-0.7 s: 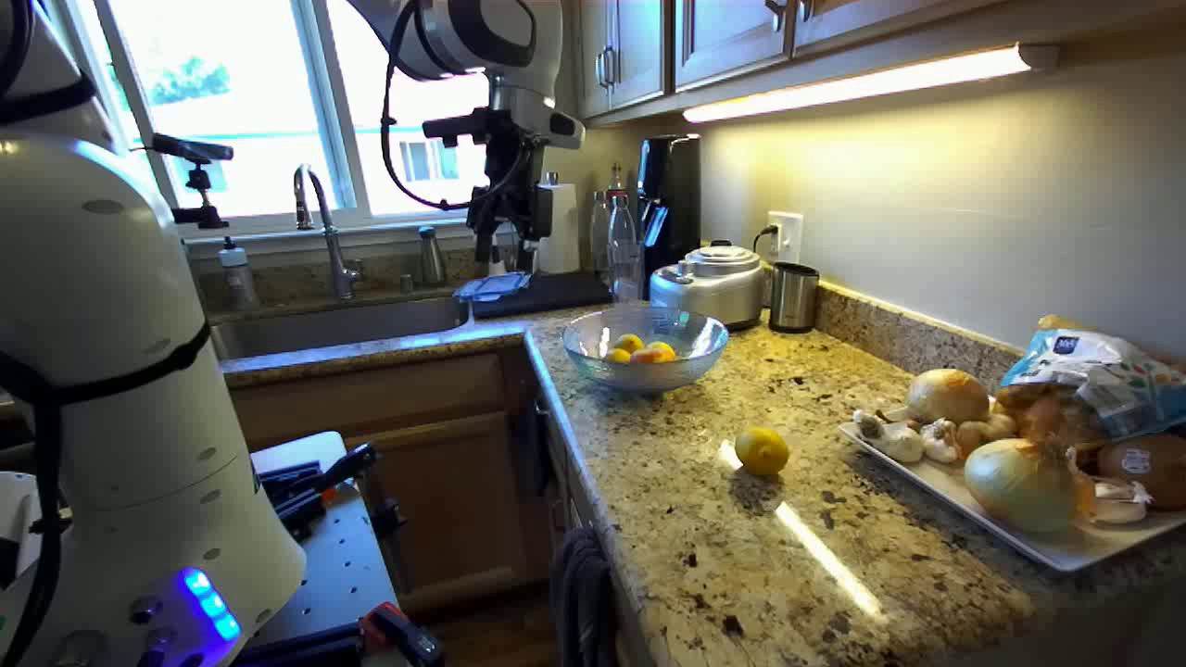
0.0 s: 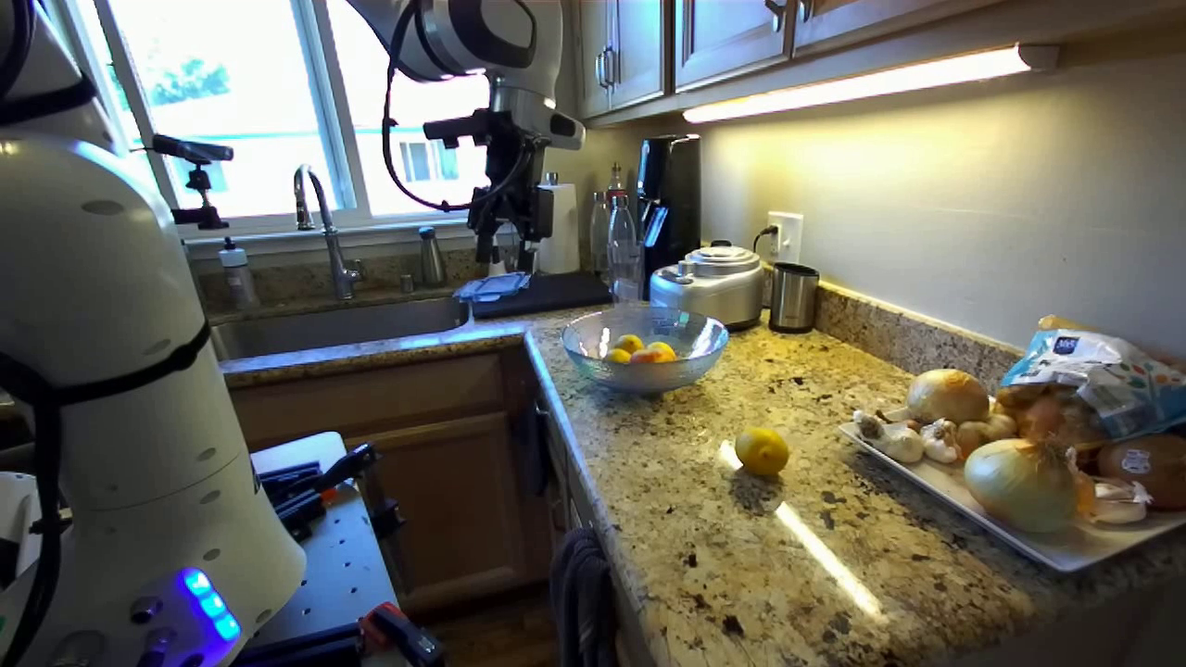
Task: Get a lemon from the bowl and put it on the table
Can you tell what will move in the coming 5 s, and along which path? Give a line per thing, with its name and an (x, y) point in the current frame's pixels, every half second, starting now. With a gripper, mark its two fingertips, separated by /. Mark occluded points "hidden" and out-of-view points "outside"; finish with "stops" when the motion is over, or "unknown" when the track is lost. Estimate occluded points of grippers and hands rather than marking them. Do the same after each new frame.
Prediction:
gripper: (526, 269)/(488, 262) (559, 287)/(526, 278) (605, 304)/(581, 291) (607, 307)/(586, 292) (606, 317)/(587, 300) (614, 341)/(601, 322) (615, 352)/(606, 334) (615, 367)/(607, 352) (617, 370)/(611, 357) (619, 369)/(614, 360) (618, 350)/(613, 341)

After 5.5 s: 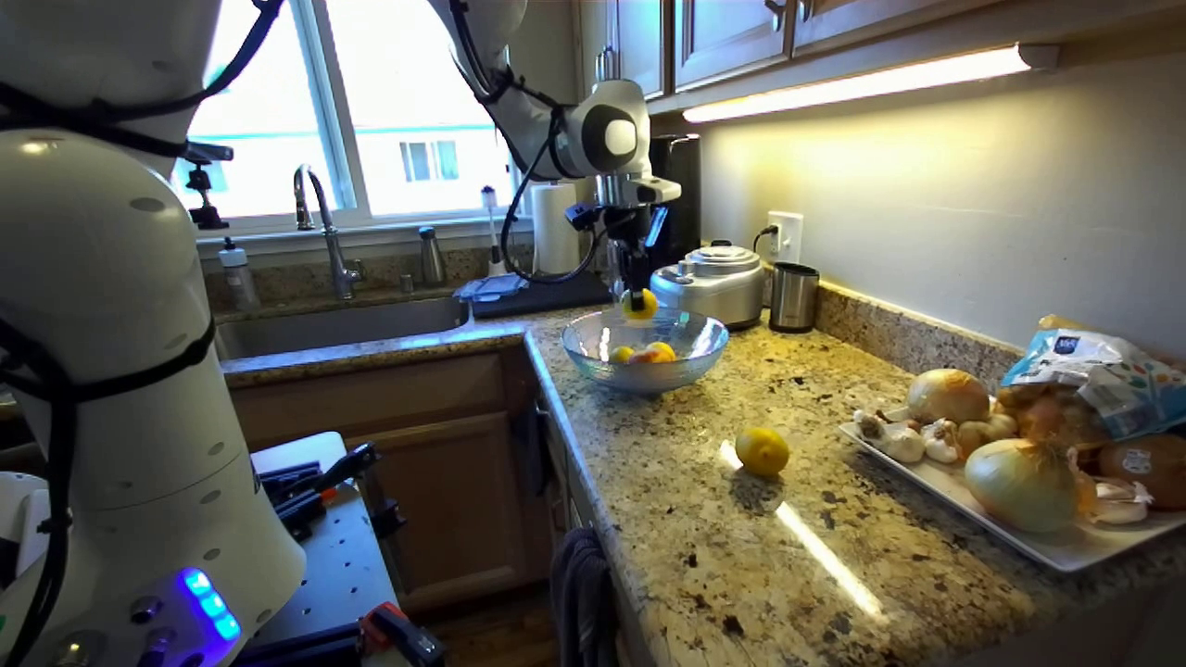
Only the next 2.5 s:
yellow lemon: (639, 304) (683, 293) (701, 334) (695, 392) (684, 431) (676, 436)
gripper: (639, 308)/(632, 300) (681, 298)/(678, 290) (699, 333)/(703, 325) (682, 399)/(692, 387) (666, 448)/(684, 431) (662, 442)/(683, 422)

